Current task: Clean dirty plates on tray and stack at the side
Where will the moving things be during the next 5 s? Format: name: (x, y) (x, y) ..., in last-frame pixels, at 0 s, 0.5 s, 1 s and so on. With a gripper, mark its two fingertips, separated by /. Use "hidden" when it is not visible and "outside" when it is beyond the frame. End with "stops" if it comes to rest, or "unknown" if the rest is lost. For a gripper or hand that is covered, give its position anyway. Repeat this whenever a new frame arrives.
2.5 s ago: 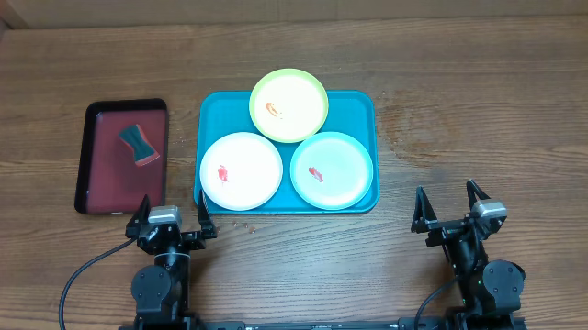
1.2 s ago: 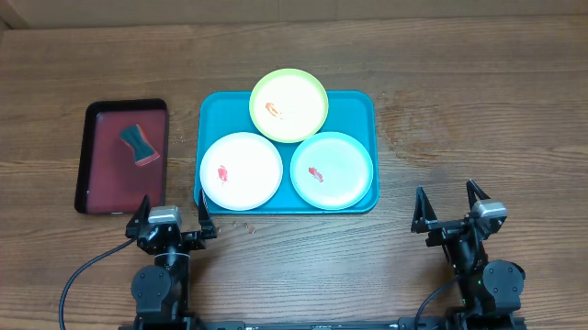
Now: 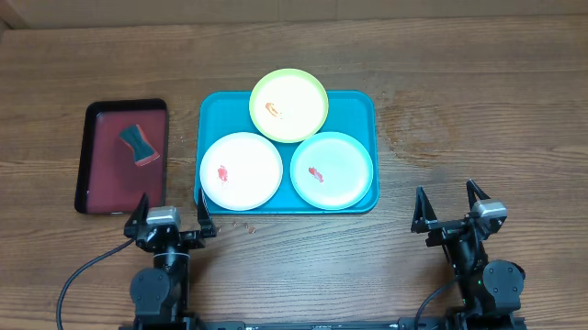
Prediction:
robot's left gripper: (147, 194)/(198, 190) (162, 182)/(214, 189) (150, 159)/(206, 164) (135, 116)/(185, 107) (106, 136)/(143, 112) (116, 152)/(143, 134) (128, 148)/(135, 144) (131, 161)/(139, 156) (112, 155)/(146, 134) (127, 138)/(128, 138) (120, 157)/(143, 146)

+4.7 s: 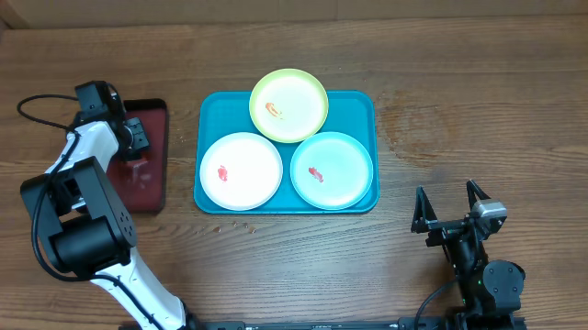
green and pink sponge: (132, 147) (134, 149) (134, 149) (133, 150) (133, 150) (133, 150) (127, 140) (119, 128) (116, 125) (130, 146) (121, 124)
robot's left gripper: (114, 145)/(139, 136) (134, 155)/(137, 154) (111, 146)/(137, 134) (103, 157)/(141, 140) (123, 159)/(143, 149) (130, 151)/(133, 149) (112, 131)/(113, 130) (127, 143)/(127, 143) (112, 107)/(112, 107) (131, 141)/(131, 141) (123, 119)/(123, 119)

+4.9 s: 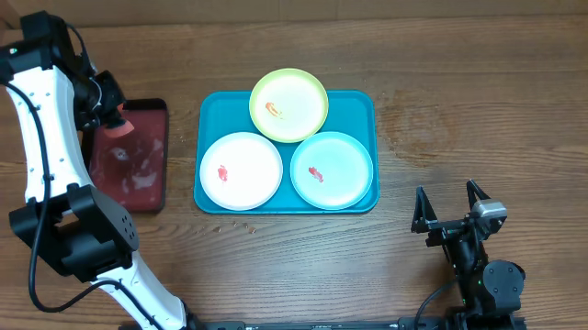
green and pink sponge: (115, 123) (146, 127) (177, 131) (205, 141) (232, 155) (253, 166) stops
robot's left gripper: (118, 114)/(118, 114) (140, 136)/(140, 136) (154, 116)/(154, 116) (251, 149)/(251, 149) (251, 161)/(251, 161) (241, 164)/(251, 161) (150, 127)/(190, 102) stops
robot's right gripper: (417, 188)/(467, 179) (417, 188)/(467, 179) (417, 188)/(467, 179) (417, 188)/(467, 179) (417, 188)/(467, 179) (417, 188)/(467, 179) (419, 184)/(470, 176) (420, 186)/(469, 160) (380, 102)/(410, 95) (278, 137)/(312, 132) (274, 153)/(295, 146)

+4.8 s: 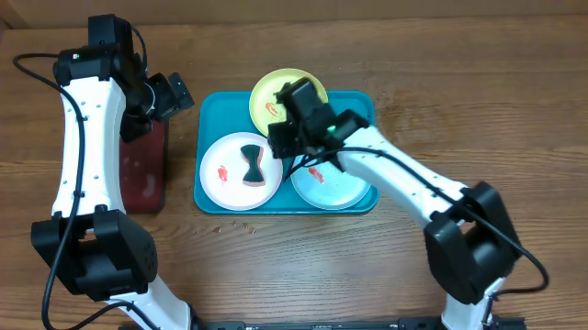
green and pink sponge: (253, 165) (253, 165) (253, 165) (253, 165) (253, 165) (253, 166) (247, 171) (222, 171) (214, 160) (239, 158) (213, 164)
robot's left gripper: (149, 128)/(189, 104) (149, 129)/(189, 105) (159, 133)/(200, 110) (190, 143)/(217, 131) (232, 163)/(257, 157) (240, 166)/(256, 162) (247, 171)/(247, 171) (210, 170)/(210, 170) (212, 156)/(213, 156) (248, 154)/(248, 154) (198, 163)/(198, 163)
robot's right gripper: (273, 147)/(295, 141) (279, 158)/(297, 152) (278, 162)/(293, 157) (284, 163)/(288, 162) (284, 164)/(286, 163) (284, 163)/(285, 163) (285, 163)/(285, 163) (282, 164)/(283, 164) (282, 162)/(283, 162) (285, 159)/(285, 159) (281, 161)/(281, 161)

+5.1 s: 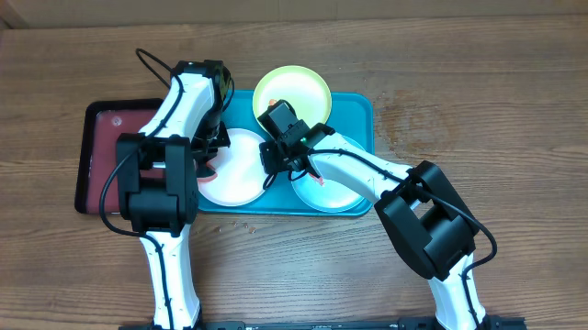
green and pink sponge: (205, 166) (225, 162) (244, 158) (238, 168) (221, 160) (215, 157) (212, 158) (209, 159) (231, 149) (247, 164) (224, 178)
white plate: (232, 167) (233, 166) (234, 165) (234, 169) (233, 162) (234, 158) (234, 157) (234, 155) (238, 151) (237, 157) (232, 164)
robot's left gripper: (198, 161)/(198, 161) (237, 153)/(238, 152) (250, 155)/(250, 155) (236, 168)/(237, 168) (213, 156)/(213, 156) (246, 154)/(247, 154) (234, 176)/(234, 176) (202, 161)/(203, 161) (233, 142)/(233, 142) (253, 162)/(254, 162) (219, 180)/(219, 180)

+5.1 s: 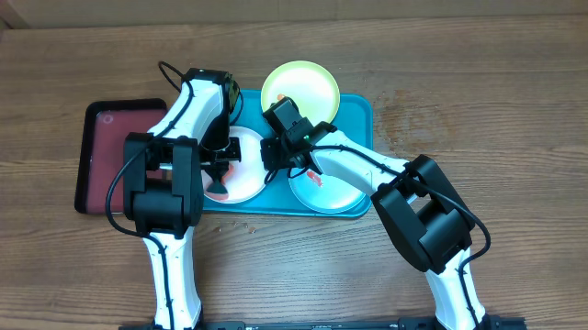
green and pink sponge: (218, 181) (175, 139) (151, 145) (126, 151) (126, 150) (123, 150) (116, 152) stops
white plate: (231, 165) (231, 170) (225, 165) (219, 159) (244, 123) (254, 109) (247, 107) (239, 100) (273, 88) (353, 93) (405, 111)
robot's left gripper: (213, 177)/(213, 177) (165, 130)/(165, 130) (116, 144)/(117, 144) (117, 144)/(117, 144) (117, 142)/(117, 142) (116, 141)/(116, 140) (107, 144)/(108, 144) stops
robot's right gripper: (276, 160)/(276, 160) (275, 161)/(275, 161) (263, 150)/(263, 150) (254, 132)/(254, 132) (271, 105)/(271, 105) (260, 87)/(260, 87) (255, 85)/(255, 85) (249, 90)/(249, 90) (294, 79)/(294, 79) (426, 88)/(426, 88) (470, 124)/(471, 125)

